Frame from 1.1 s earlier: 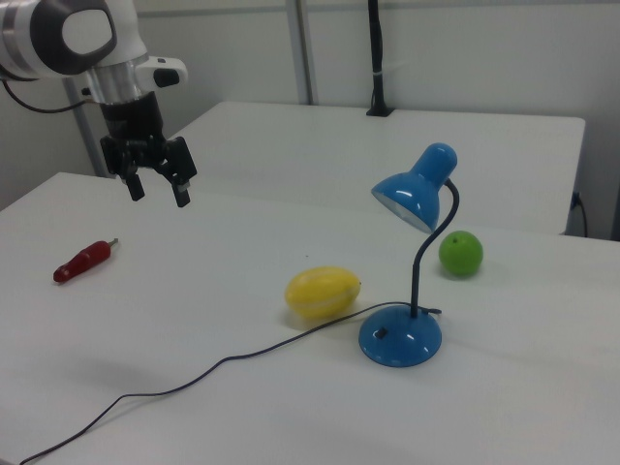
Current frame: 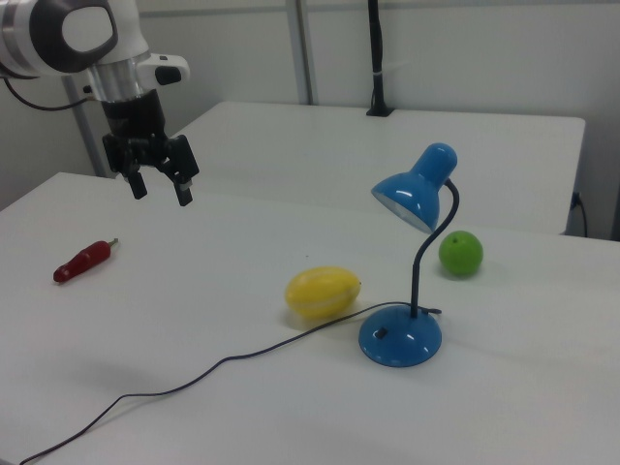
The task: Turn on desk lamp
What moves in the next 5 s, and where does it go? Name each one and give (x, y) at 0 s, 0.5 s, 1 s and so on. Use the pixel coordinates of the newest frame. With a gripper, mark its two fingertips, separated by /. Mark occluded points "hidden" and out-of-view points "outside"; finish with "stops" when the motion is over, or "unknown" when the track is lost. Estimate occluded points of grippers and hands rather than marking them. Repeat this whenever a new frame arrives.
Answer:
gripper: (195, 204)/(155, 198) (194, 204)/(155, 198) (185, 209)/(167, 206) (179, 209)/(178, 209) (220, 236)/(220, 236) (273, 290)/(273, 290) (324, 327)/(323, 326) (365, 334)/(365, 334) (387, 330)/(386, 330) (391, 326)/(391, 326) (394, 329)/(394, 329)

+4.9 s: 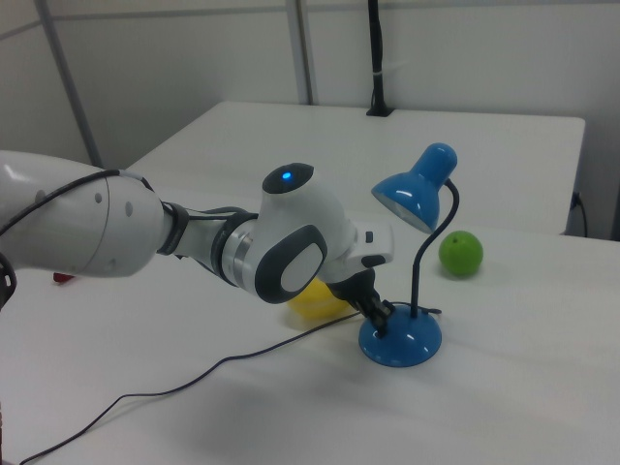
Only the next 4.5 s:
gripper: (393, 329)/(393, 328) (400, 330)/(400, 329) (401, 329)/(401, 329) (402, 327)/(401, 326) (342, 305)/(341, 305) (233, 252)/(232, 252) (157, 221)/(156, 221) (173, 210)/(152, 206) (183, 198)/(142, 191) (198, 196)/(159, 189)

